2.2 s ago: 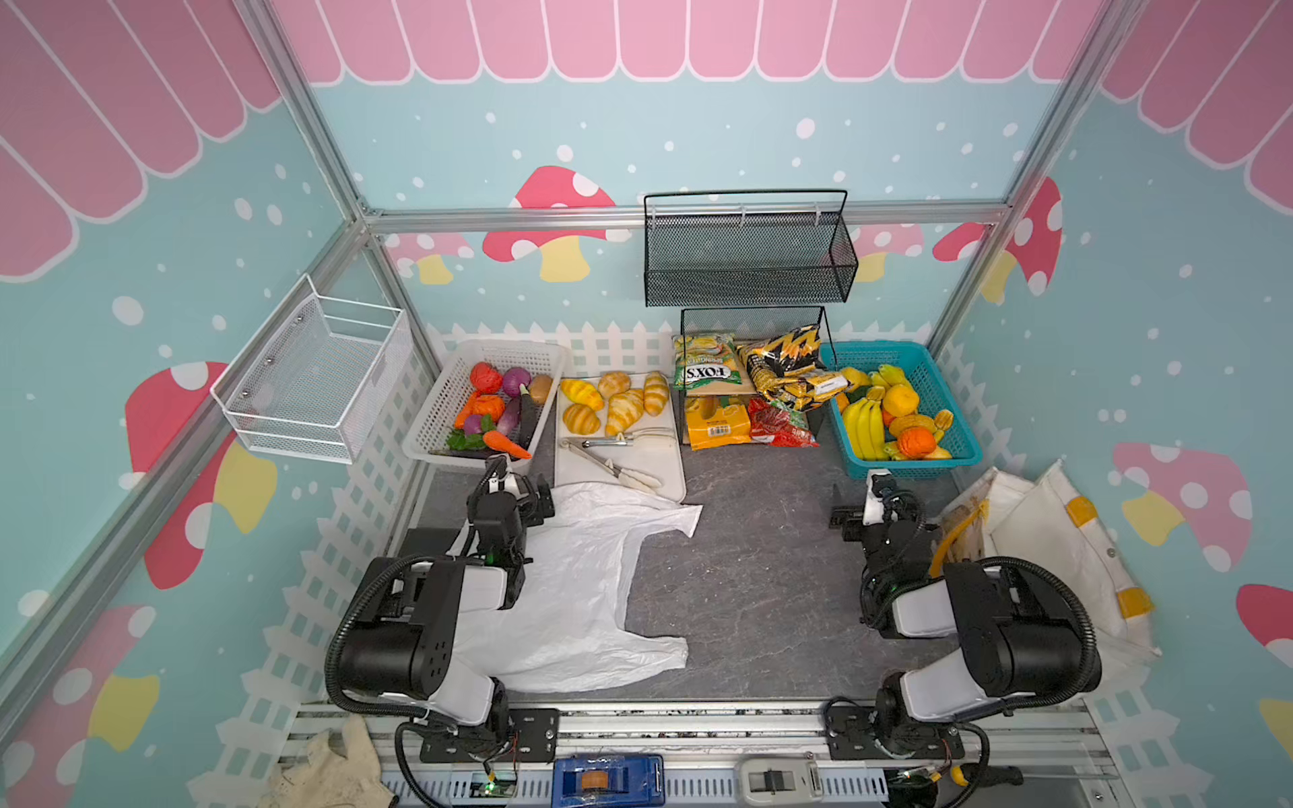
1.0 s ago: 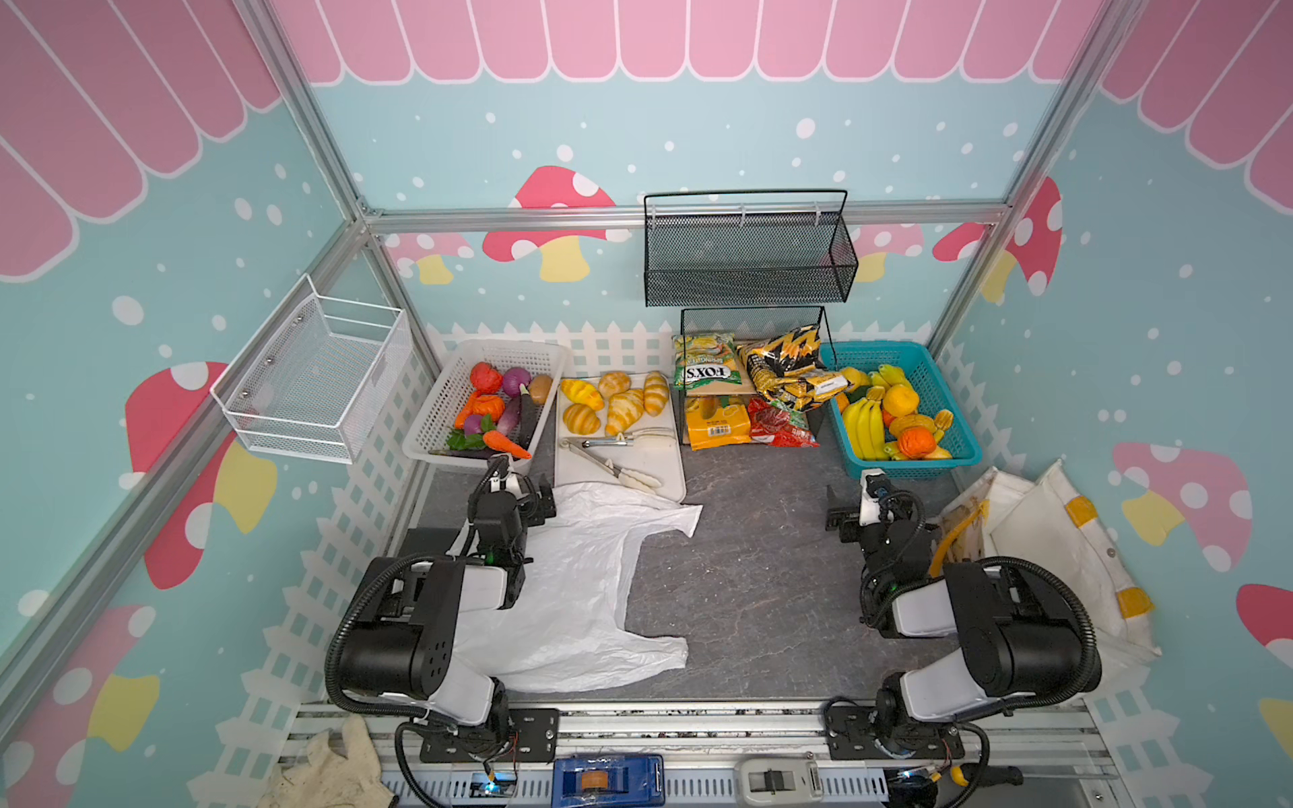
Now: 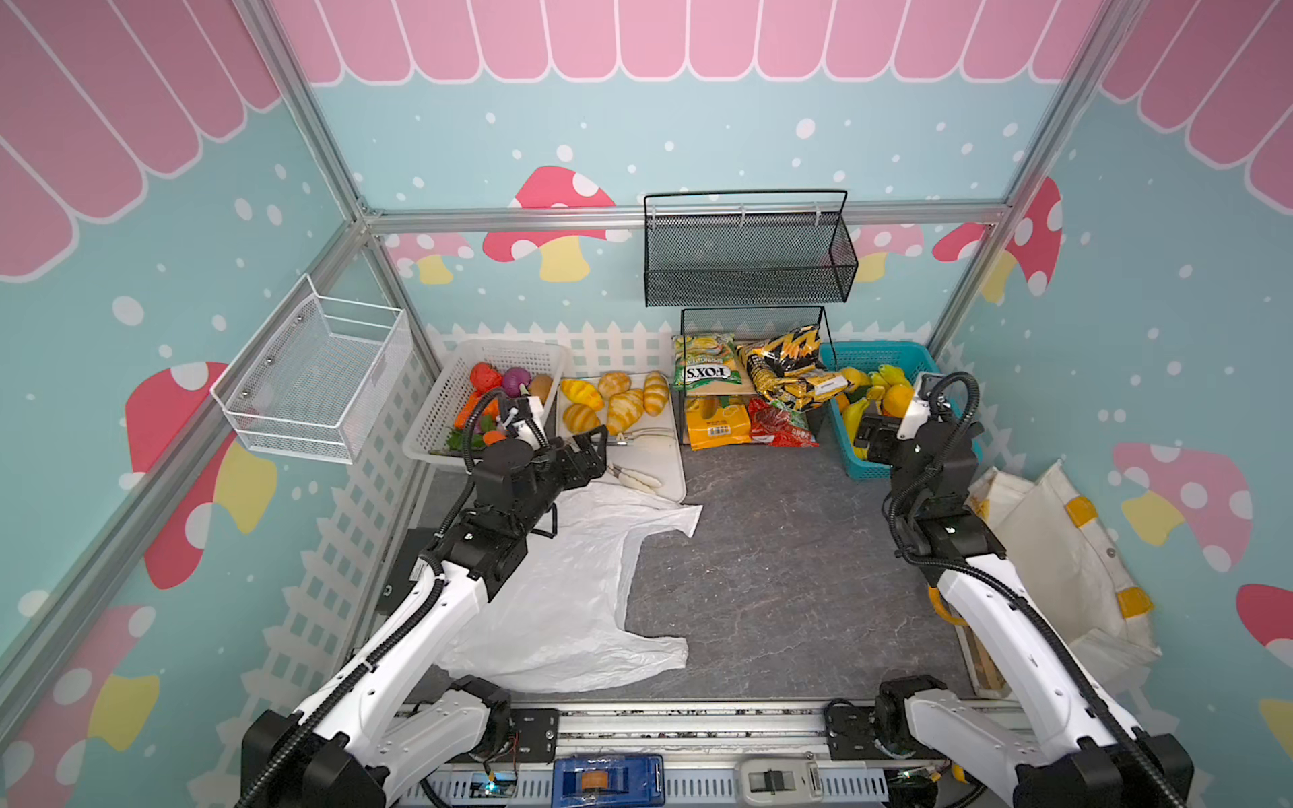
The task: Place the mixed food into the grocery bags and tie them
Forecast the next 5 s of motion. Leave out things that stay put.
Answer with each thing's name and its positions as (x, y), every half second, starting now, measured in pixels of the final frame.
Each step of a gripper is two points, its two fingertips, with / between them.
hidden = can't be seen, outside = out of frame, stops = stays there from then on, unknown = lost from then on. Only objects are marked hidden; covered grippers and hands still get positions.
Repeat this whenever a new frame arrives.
canvas tote bag with yellow handles: (1043, 580) (1043, 580) (1039, 580) (954, 560) (848, 535) (820, 527) (818, 521) (812, 521) (797, 523) (781, 524) (772, 525)
robot's left gripper: (563, 440)/(604, 429) (608, 480)/(654, 480) (600, 484)/(646, 493) (605, 487)/(650, 497) (606, 488)/(652, 496) (607, 488)/(652, 494) (621, 493)/(665, 499) (723, 496)/(762, 504) (751, 499)/(757, 500) (714, 504)/(715, 504) (711, 508)/(712, 508)
robot's right gripper: (881, 400)/(943, 417) (980, 473)/(1044, 507) (971, 514)/(982, 520) (883, 496)/(887, 498) (798, 460)/(802, 461) (780, 431)/(815, 437) (850, 468)/(881, 477) (840, 467)/(845, 468) (831, 463)/(836, 464) (818, 440)/(841, 443) (836, 402)/(869, 414)

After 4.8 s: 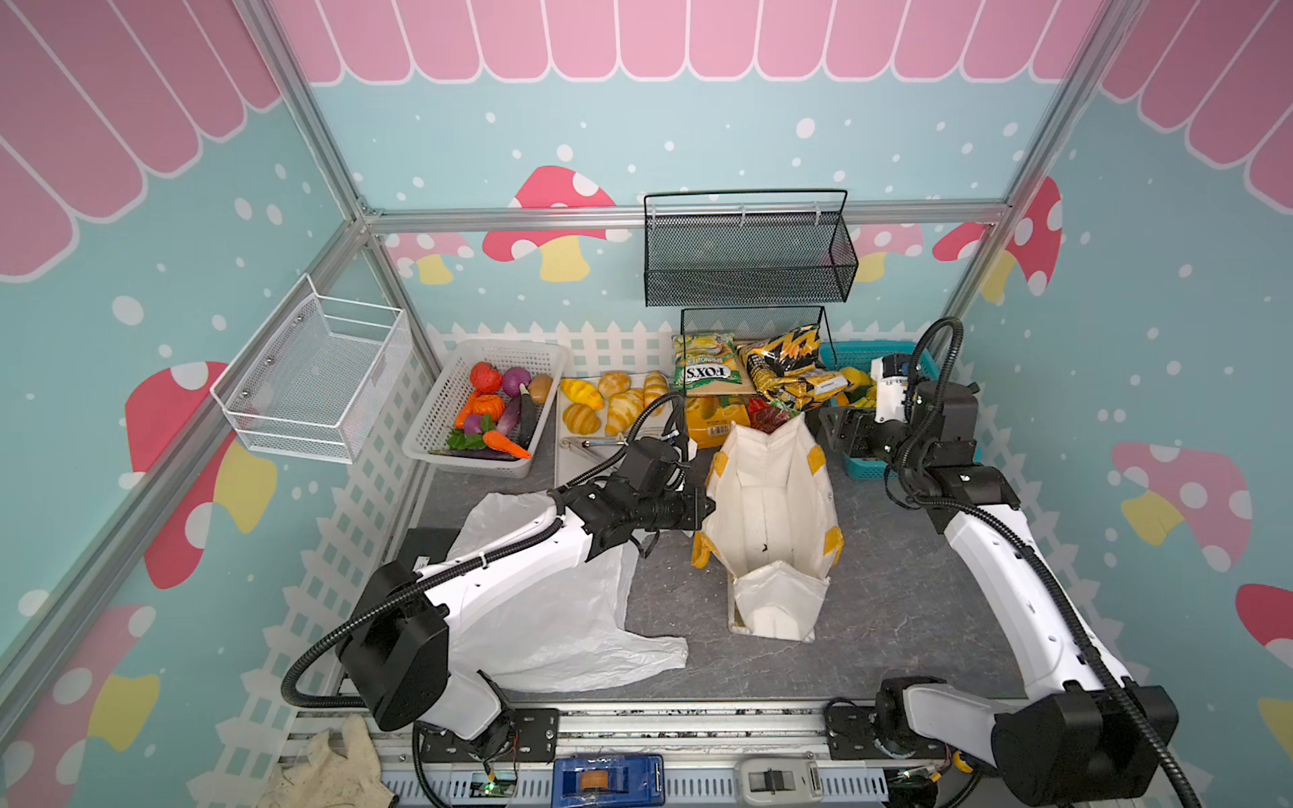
canvas tote bag with yellow handles: (772, 525) (768, 524) (747, 521) (725, 517) stops
yellow and black snack bag: (790, 366) (789, 366) (788, 364) (787, 361) (786, 361) (784, 360) (793, 357) (798, 364) (768, 417) (729, 477) (733, 503)
robot's left gripper: (713, 507)/(713, 507) (708, 509)/(708, 509) (685, 500)/(685, 500) (673, 499)/(674, 499) (674, 499)/(675, 499) (675, 498)/(676, 498) (678, 498)/(678, 498) stops
robot's right gripper: (828, 409)/(863, 415) (822, 395)/(849, 411) (817, 378)/(837, 394) (826, 376)/(832, 381) (821, 380)/(842, 397) (815, 363)/(833, 383) (816, 362)/(822, 369) (839, 355)/(839, 356) (794, 395)/(794, 395) (743, 463)/(745, 463) (711, 481)/(735, 475)

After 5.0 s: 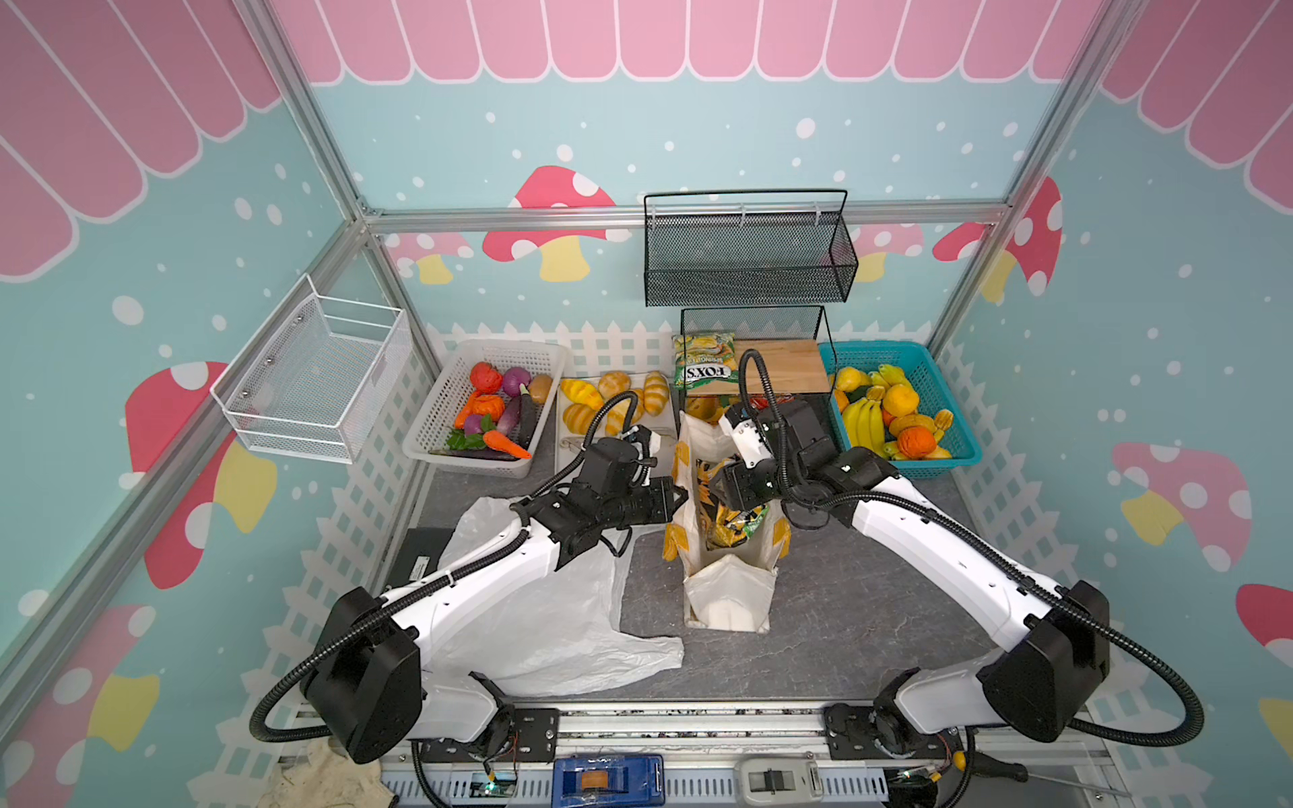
robot's right gripper: (711, 481)/(735, 475) (814, 421)/(849, 425) (805, 443)/(832, 460) (784, 424)/(803, 451) (787, 425)/(799, 455) (796, 430)/(800, 439) (812, 425)/(812, 425) (807, 423)/(817, 451) (797, 419)/(808, 449) (802, 421)/(806, 435) (809, 432)/(809, 432)

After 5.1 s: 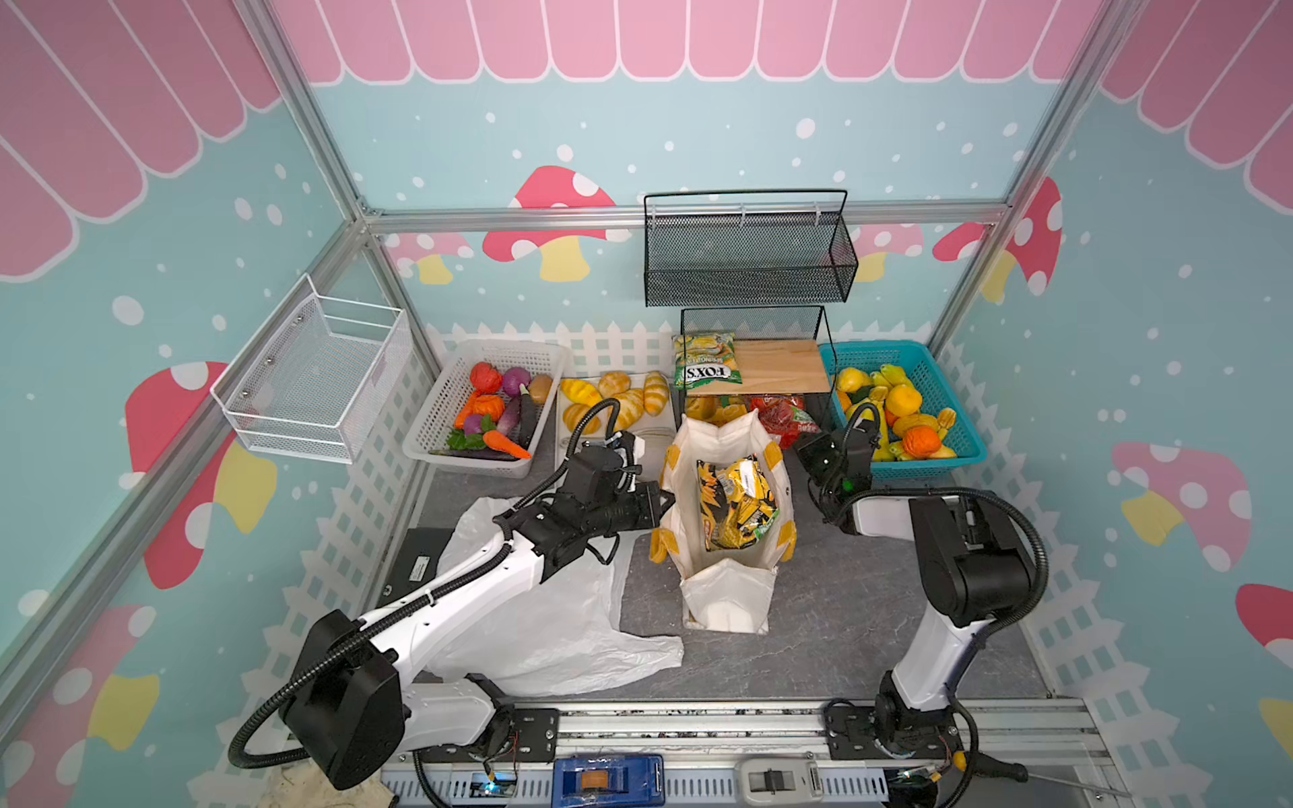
canvas tote bag with yellow handles: (727, 517) (727, 518) (727, 520) (727, 521) (728, 521) (731, 523) (731, 523) (734, 523) (740, 522) (805, 508) (845, 521)
yellow and black snack bag: (735, 501) (735, 501) (735, 502) (735, 505) (738, 505) (748, 507) (750, 509) (752, 505) (757, 501) (808, 481) (837, 479)
red snack bag: (780, 416) (809, 407) (819, 404) (731, 459) (723, 505) (723, 528) (721, 531) (723, 525) (730, 525) (792, 523) (830, 528)
robot's left gripper: (672, 499)/(672, 499) (672, 499)/(672, 499) (674, 496)/(675, 496) (675, 496)/(676, 496) (678, 495)/(678, 495) (679, 495)/(679, 495) (680, 494)/(680, 494) (680, 493)/(680, 493) (683, 495)/(683, 494) (754, 497)/(755, 497) (798, 512)/(801, 513)
robot's right gripper: (811, 431)/(811, 432) (849, 430)/(850, 430) (872, 374)/(873, 374) (768, 428)/(769, 428) (744, 471)/(744, 471) (731, 503)/(743, 494) (722, 510)/(727, 507) (775, 469)/(799, 461) (805, 500)/(811, 500) (890, 469)/(890, 469) (927, 465)/(931, 466)

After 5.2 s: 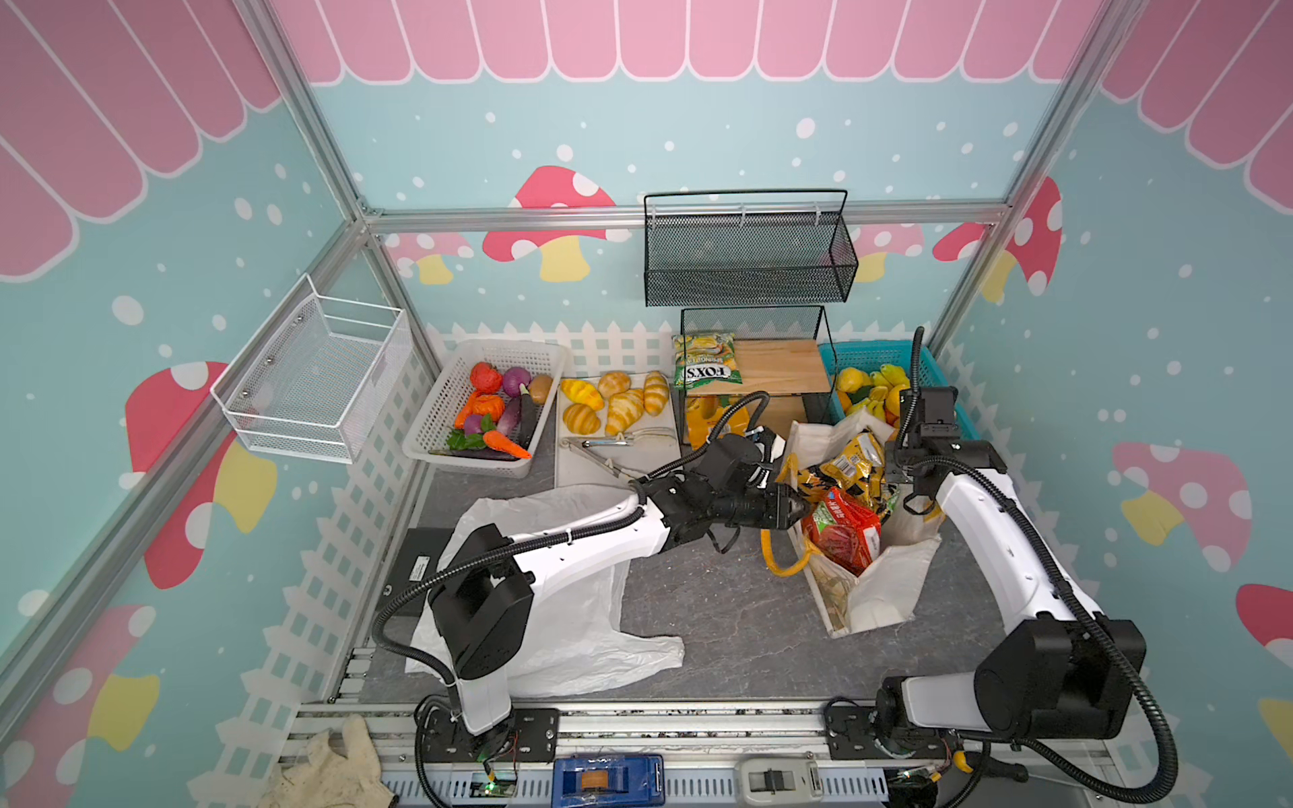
white plastic bag: (546, 590) (546, 590) (546, 590) (546, 590) (547, 590) (589, 577) (630, 563) (668, 547) (704, 522) (717, 532) (709, 543)
robot's left gripper: (794, 507)/(810, 508) (692, 480)/(725, 483) (589, 540)/(627, 540) (597, 546)/(625, 549) (603, 544)/(610, 544) (623, 516)/(623, 516) (638, 474)/(638, 474) (653, 459)/(654, 459) (636, 459)/(636, 459) (632, 484)/(644, 476) (509, 458)/(540, 437)
robot's right gripper: (920, 461)/(934, 463) (903, 415)/(951, 422) (732, 437)/(767, 421) (728, 453)/(762, 437) (731, 462)/(764, 446) (730, 465)/(765, 448) (734, 493)/(761, 473) (704, 510)/(721, 496) (743, 457)/(744, 457) (725, 479)/(725, 479) (708, 473)/(708, 473)

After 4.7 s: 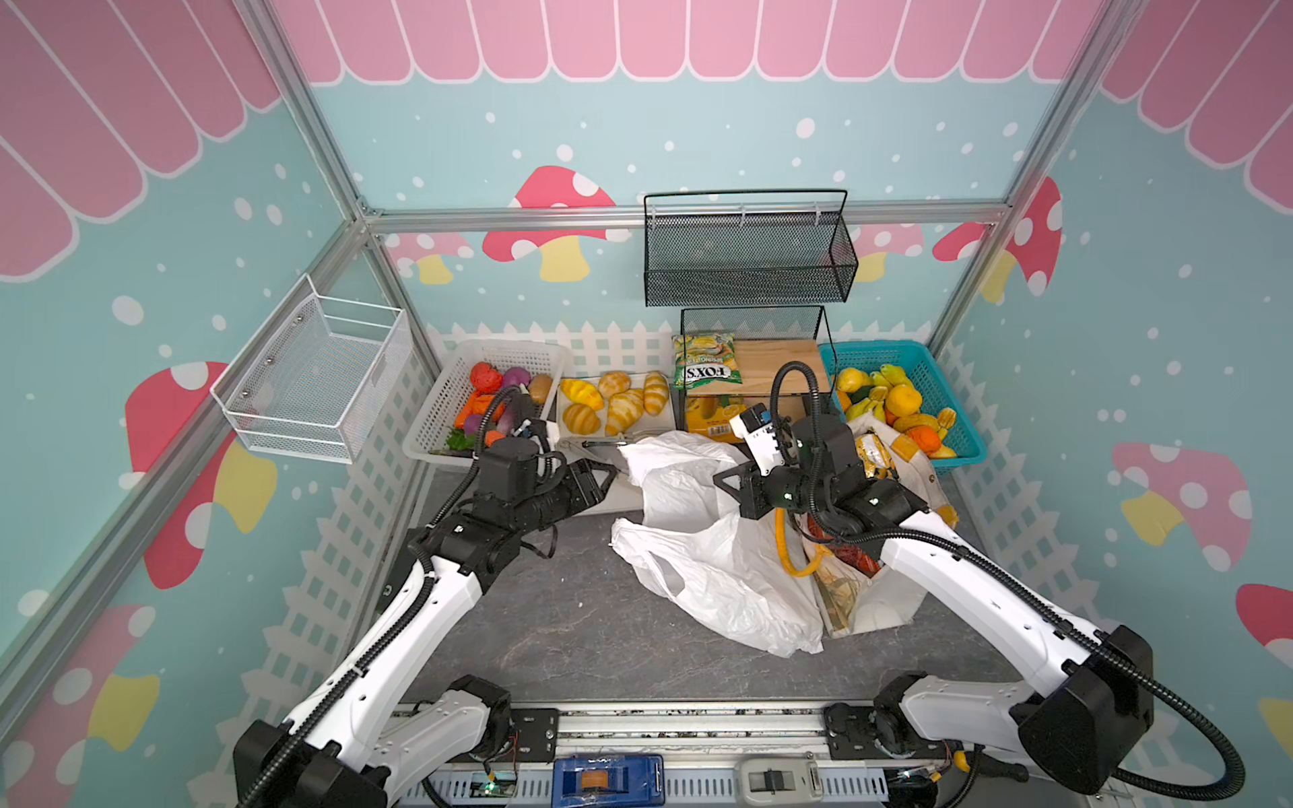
orange carrot: (501, 444) (501, 444) (501, 444) (499, 446) (512, 461) (576, 518) (617, 562) (672, 526) (695, 523) (719, 545) (727, 560)
robot's left gripper: (590, 482)/(613, 470) (495, 438)/(531, 416) (485, 448)/(518, 430) (495, 450)/(518, 439) (484, 430)/(495, 424) (582, 510)/(592, 510) (625, 566)/(633, 574) (672, 519)/(681, 526) (694, 514)/(710, 517) (683, 513)/(711, 513) (596, 485)/(627, 483)
robot's right gripper: (716, 477)/(716, 477) (707, 469)/(707, 468) (715, 463)/(715, 462) (718, 465)/(719, 465) (720, 467)/(720, 467) (740, 457)/(740, 457) (737, 461)/(737, 461) (729, 475)/(730, 475) (736, 468)/(736, 468) (738, 467)/(738, 467) (750, 463)/(750, 463)

